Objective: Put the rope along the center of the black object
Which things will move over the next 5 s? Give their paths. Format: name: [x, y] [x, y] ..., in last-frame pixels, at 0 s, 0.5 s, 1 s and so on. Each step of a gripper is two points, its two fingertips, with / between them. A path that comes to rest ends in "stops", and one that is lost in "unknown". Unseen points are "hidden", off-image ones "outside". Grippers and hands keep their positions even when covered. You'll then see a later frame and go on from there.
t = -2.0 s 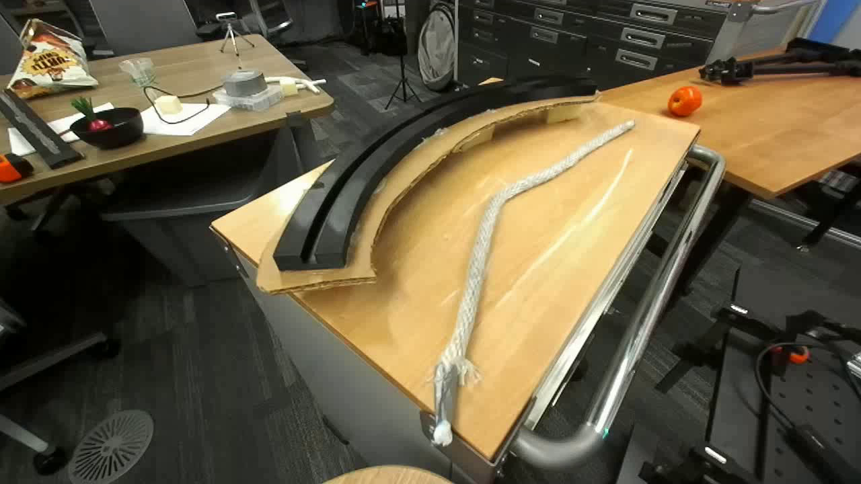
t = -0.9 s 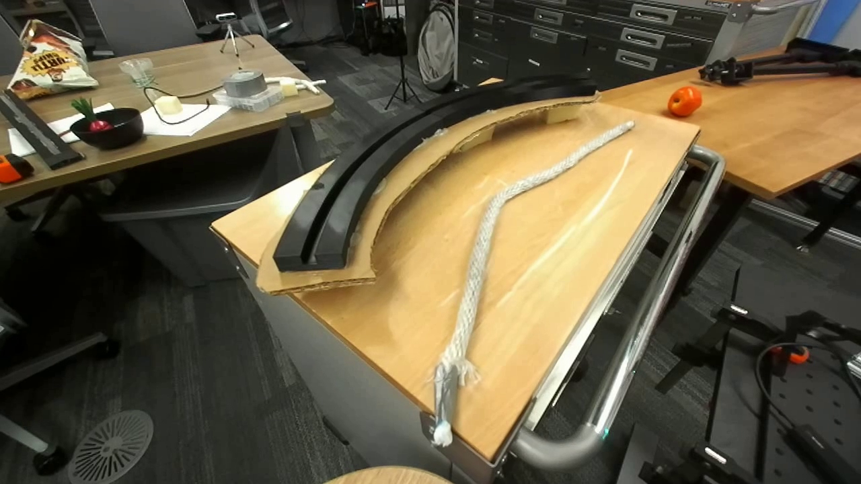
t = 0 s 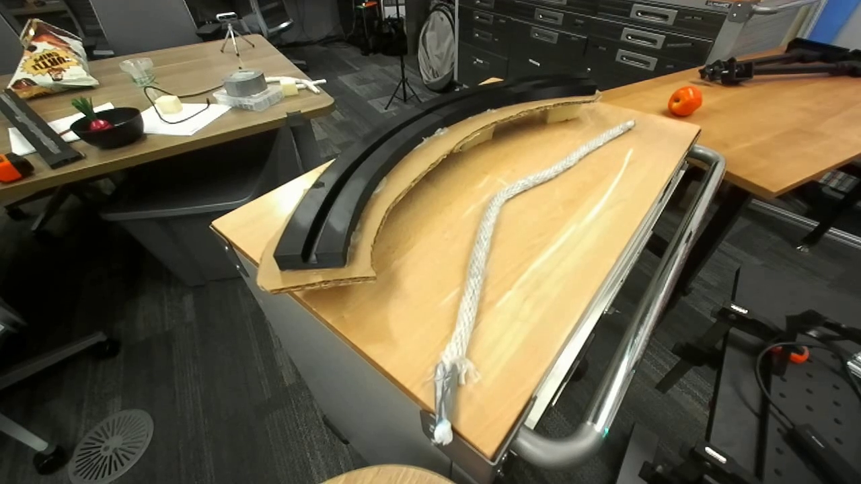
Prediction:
white braided rope: [490, 219] [490, 219] [490, 219] [490, 219] [490, 219] [490, 219] [490, 219] [490, 219] [488, 219] [490, 215] [470, 186]
gripper: outside outside outside outside [414, 63]/[489, 113] [415, 175]/[482, 210] [430, 220]/[496, 256] [421, 300]/[486, 341] [425, 326]/[462, 351] [442, 335]/[442, 335] [408, 229]/[408, 229]

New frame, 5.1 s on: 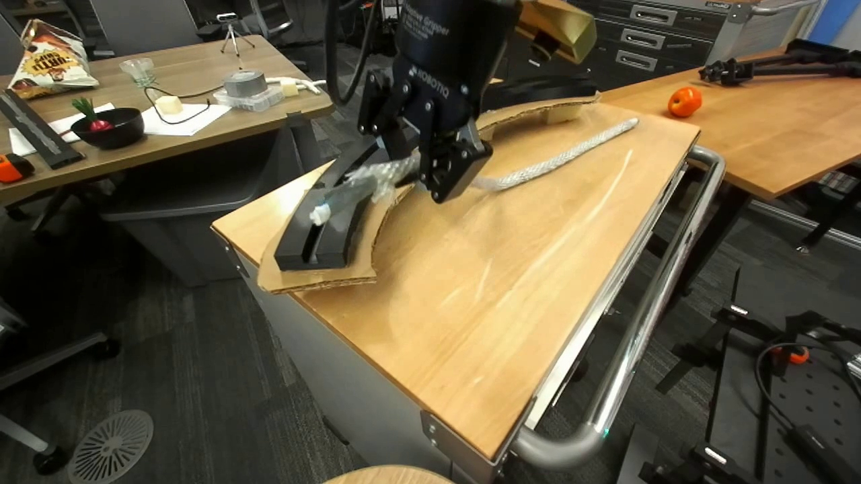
white braided rope: [464, 177] [458, 162] [459, 176] [446, 173] [438, 170] stops
gripper: [399, 195]/[399, 195] [379, 147]/[379, 147] [388, 208]/[388, 208] [356, 179]/[356, 179] [343, 173]/[344, 174] [313, 160]/[346, 185] [339, 130]/[386, 179] [480, 135]/[518, 186] [506, 143]/[533, 194] [544, 134]/[563, 180] [537, 142]/[563, 184]

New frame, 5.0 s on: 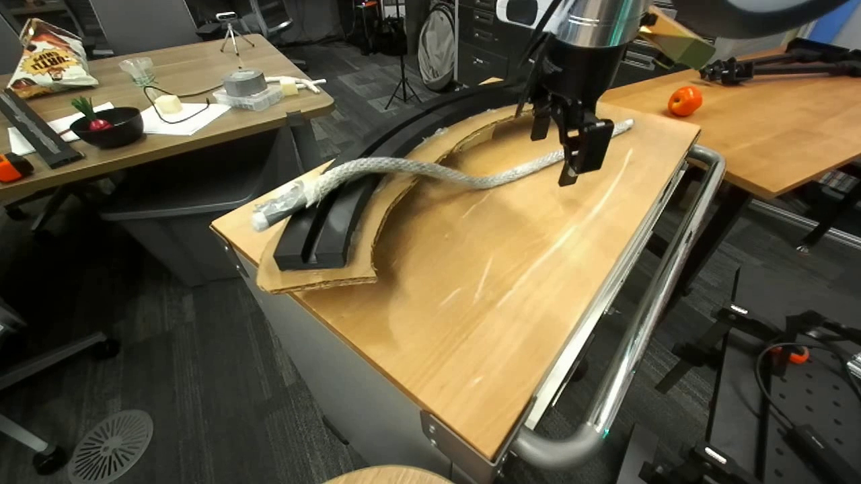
white braided rope: [437, 171] [437, 171] [437, 171] [437, 171] [437, 171] [437, 171] [436, 172] [425, 160] [430, 104] [422, 113] [417, 112]
gripper: [537, 142]/[563, 184] [519, 145]/[558, 186] [517, 132]/[552, 172] [497, 143]/[529, 176] [501, 162]/[527, 187] [504, 168]/[516, 179] [507, 170]/[511, 174] [498, 118]/[502, 123] [493, 58]/[495, 64] [474, 96]/[475, 102] [460, 90]/[461, 97]

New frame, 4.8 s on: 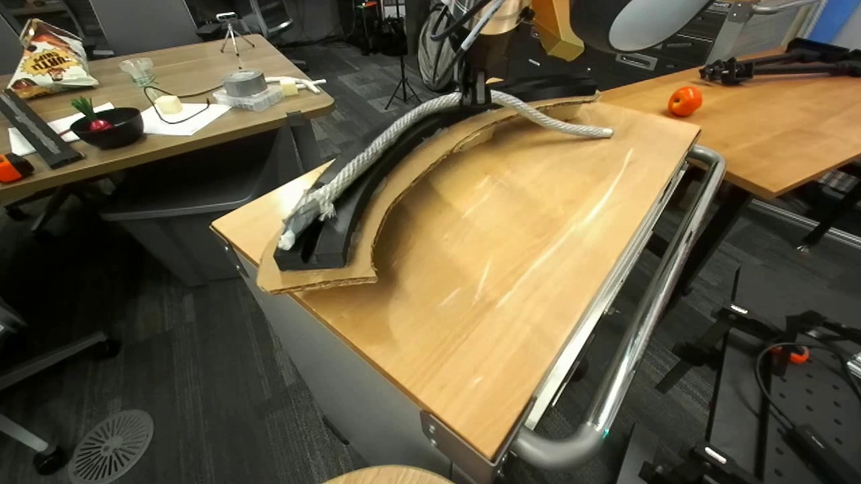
gripper: [463, 99]/[464, 105] [463, 85]/[464, 92] [466, 87]/[468, 105] [491, 77]/[505, 120] [555, 95]/[579, 137] [563, 99]/[584, 143] [589, 126]/[599, 168] [601, 129]/[598, 152] [611, 121]/[603, 154] [600, 103]/[591, 143] [590, 118]/[586, 147]

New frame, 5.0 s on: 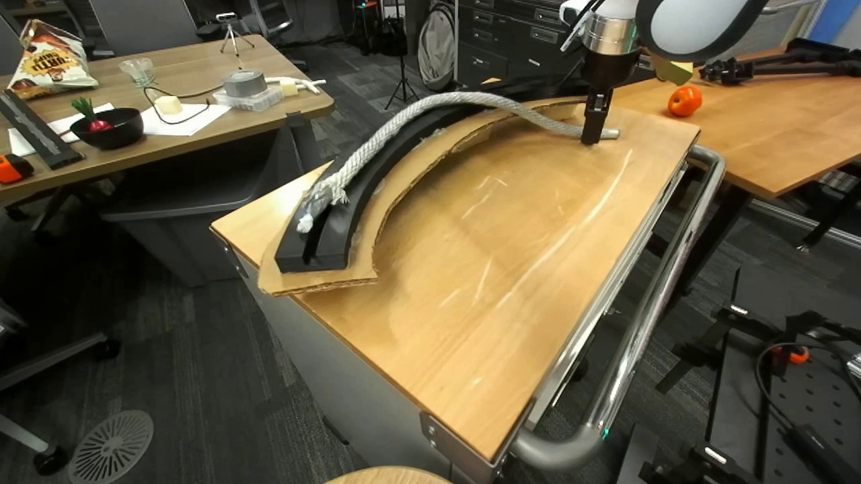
gripper: [590, 118]/[586, 147] [587, 128]/[585, 152] [580, 123]/[580, 129] [583, 88]/[584, 93] [584, 68]/[584, 74] [575, 76]/[575, 81] [571, 68]/[571, 74] [566, 61]/[565, 74] [557, 44]/[556, 83] [549, 55]/[569, 99] [564, 64]/[597, 105]

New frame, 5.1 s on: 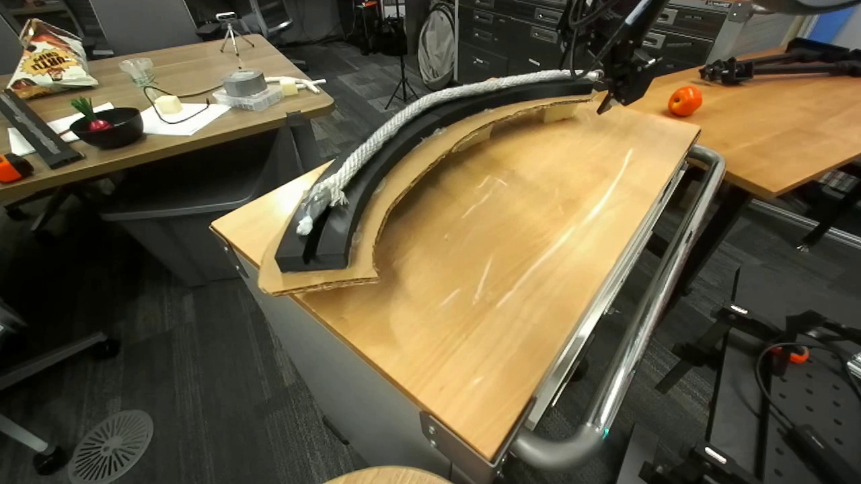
gripper: [563, 71]/[599, 111] [526, 55]/[579, 94] [451, 38]/[518, 87] [468, 86]/[537, 119] [401, 60]/[477, 88] [329, 93]/[387, 118] [332, 160]/[346, 165] [319, 163]/[360, 175] [312, 162]/[366, 176] [337, 174]/[348, 177] [335, 178]/[339, 179]

